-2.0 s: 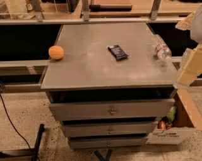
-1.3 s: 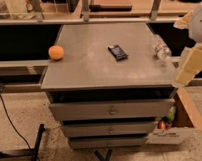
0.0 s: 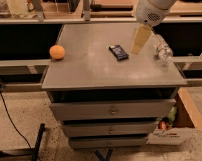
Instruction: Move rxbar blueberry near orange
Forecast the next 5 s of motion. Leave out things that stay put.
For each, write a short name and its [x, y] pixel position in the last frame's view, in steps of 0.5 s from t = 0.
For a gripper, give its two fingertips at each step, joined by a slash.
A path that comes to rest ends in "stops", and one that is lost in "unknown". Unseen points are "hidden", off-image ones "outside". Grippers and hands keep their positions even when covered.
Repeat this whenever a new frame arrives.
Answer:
robot gripper with yellow fingers: [134, 54]/[133, 47] [125, 54]/[125, 45] [120, 55]/[120, 45] [116, 56]/[117, 46] [114, 59]/[116, 48] [113, 59]/[115, 49] [114, 58]/[116, 50] [116, 57]/[118, 51] [116, 57]/[118, 52] [117, 55]/[119, 50] [119, 49]/[120, 47]

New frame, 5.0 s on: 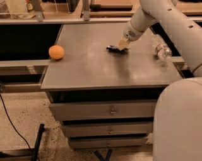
robot gripper with yellow fingers: [119, 49]/[120, 47] [117, 42]/[117, 41] [114, 39]/[115, 37] [113, 37]/[114, 36] [115, 38]/[115, 37] [115, 44]/[116, 40] [114, 53]/[116, 43] [116, 56]/[117, 45] [117, 59]/[119, 48] [118, 60]/[120, 50] [118, 58]/[120, 51]

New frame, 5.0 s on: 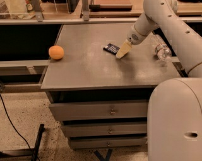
dark blue RXBAR snack bar: [115, 50] [116, 50] [116, 50] [116, 44] [115, 40] [105, 39] [93, 40] [84, 44] [80, 48] [78, 50] [80, 53]
robot gripper with yellow fingers: [118, 58]/[120, 51] [120, 56]/[121, 51] [120, 56]/[122, 51] [121, 49]/[122, 45] [120, 44]/[121, 39] [111, 43]/[112, 39] [98, 43]/[100, 39] [91, 48]/[92, 43] [86, 52]/[88, 47] [84, 53]/[86, 48] [83, 54]/[85, 48]

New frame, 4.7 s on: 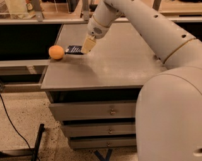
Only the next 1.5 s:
dark blue RXBAR snack bar: [78, 50] [81, 55] [82, 57] [82, 58]
robot gripper with yellow fingers: [84, 53]/[85, 48] [83, 55]/[85, 48] [82, 58]/[84, 49] [82, 61]/[84, 50]

